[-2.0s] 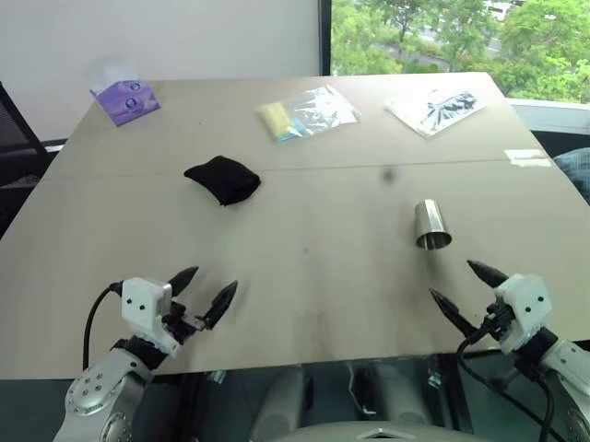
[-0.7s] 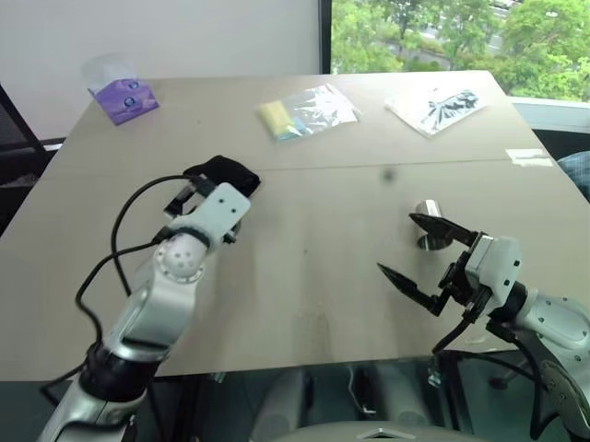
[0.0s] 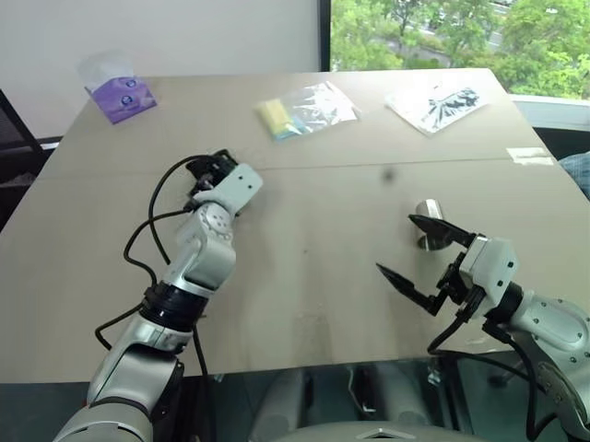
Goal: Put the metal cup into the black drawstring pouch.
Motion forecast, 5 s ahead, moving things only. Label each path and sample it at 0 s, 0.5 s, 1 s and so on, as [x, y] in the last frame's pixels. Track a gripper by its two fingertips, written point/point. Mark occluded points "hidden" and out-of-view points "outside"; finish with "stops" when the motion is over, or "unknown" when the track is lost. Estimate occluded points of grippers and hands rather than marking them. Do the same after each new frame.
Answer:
black drawstring pouch: [218, 178] [233, 181] [254, 200] [264, 198] [274, 195] [309, 192] [320, 192] [316, 192] [305, 196] [297, 187] [299, 182]
metal cup: [432, 225] [432, 225] [432, 225] [431, 221] [431, 216] [384, 210] [336, 227] [339, 220] [324, 221] [315, 198] hidden
left gripper: [219, 169]/[233, 180] [230, 180]/[237, 186] [248, 204]/[253, 211] [258, 203]/[261, 209] [267, 201]/[270, 206] [306, 196]/[308, 202] [316, 192]/[317, 197] [314, 195]/[316, 201] [319, 203]/[320, 209] [315, 197]/[316, 203] [326, 187]/[328, 192]
right gripper: [375, 262]/[408, 215] [379, 255]/[413, 211] [403, 256]/[436, 215] [419, 240]/[439, 215] [435, 225]/[442, 215] [399, 212]/[405, 201] [351, 227]/[356, 216] [352, 218]/[359, 209] [332, 222]/[339, 213] [324, 203]/[330, 196] [323, 194]/[327, 187]

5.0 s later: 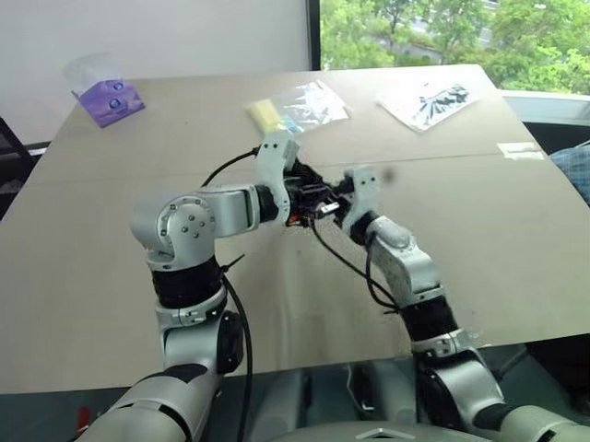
black drawstring pouch: [299, 182] [296, 168] [289, 168] [281, 180] [277, 183] [274, 174] [271, 166] [270, 162] [267, 159] [264, 157] [259, 155]
metal cup: hidden hidden hidden hidden hidden hidden [289, 166] [287, 161] [283, 157] [278, 155] [274, 151]
left gripper: [326, 187]/[328, 192] [328, 175]/[331, 180] [325, 171]/[328, 177] [318, 171]/[322, 176] [306, 169]/[310, 173] [293, 156]/[298, 160] [281, 143]/[286, 147] [277, 138]/[282, 143] [271, 135]/[276, 139] [265, 133]/[269, 137] [258, 128]/[263, 133]
right gripper: [323, 194]/[327, 187] [318, 188]/[323, 180] [309, 182]/[314, 176] [296, 199]/[310, 184] [292, 215]/[316, 188] [293, 210]/[319, 188] [295, 205]/[322, 187] [301, 201]/[322, 185] [322, 189]/[337, 175] [336, 175]/[346, 166] [304, 185]/[316, 174]

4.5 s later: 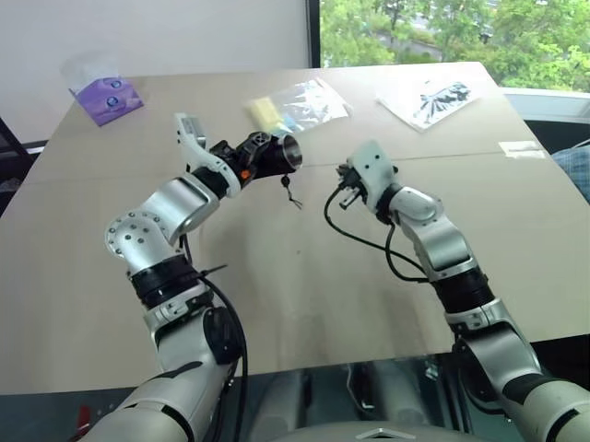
black drawstring pouch: [264, 157] [259, 155] [254, 152] [261, 161] [274, 178] [300, 160] [385, 147] [357, 178] [325, 205] stops
metal cup: [278, 155] [274, 151] [269, 147] [273, 151] [281, 160] [298, 145] hidden hidden hidden hidden hidden
left gripper: [265, 133]/[269, 137] [258, 128]/[263, 133] [252, 124]/[257, 129] [257, 130]/[262, 134] [268, 143]/[273, 147] [270, 148]/[276, 150] [275, 149]/[280, 151] [277, 123]/[282, 125] [276, 134]/[301, 136] [311, 136]/[336, 147] [338, 141]/[345, 146]
right gripper: [336, 175]/[346, 166] [304, 185]/[316, 174] [271, 196]/[285, 183] [295, 175]/[305, 165] [341, 143]/[346, 138] [365, 72]/[369, 66] [382, 21]/[387, 17] [344, 80]/[348, 73] [315, 121]/[318, 112] stops

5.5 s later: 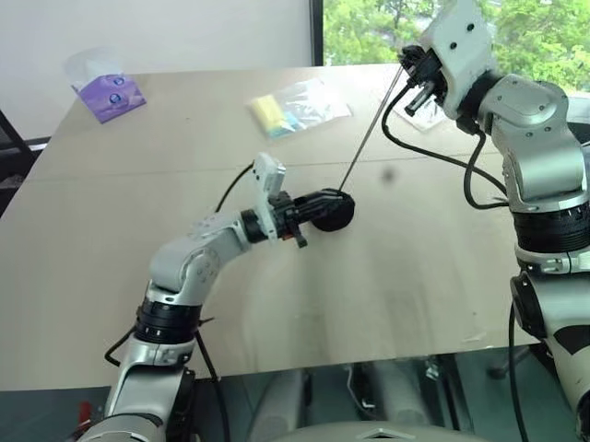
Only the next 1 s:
black drawstring pouch: [332, 210] [327, 219] [325, 236]
left gripper: [337, 191]/[343, 197] [287, 197]/[302, 205] [230, 212]/[257, 220]
right gripper: [399, 61]/[403, 52] [415, 149]/[432, 132] [421, 244]/[454, 216]

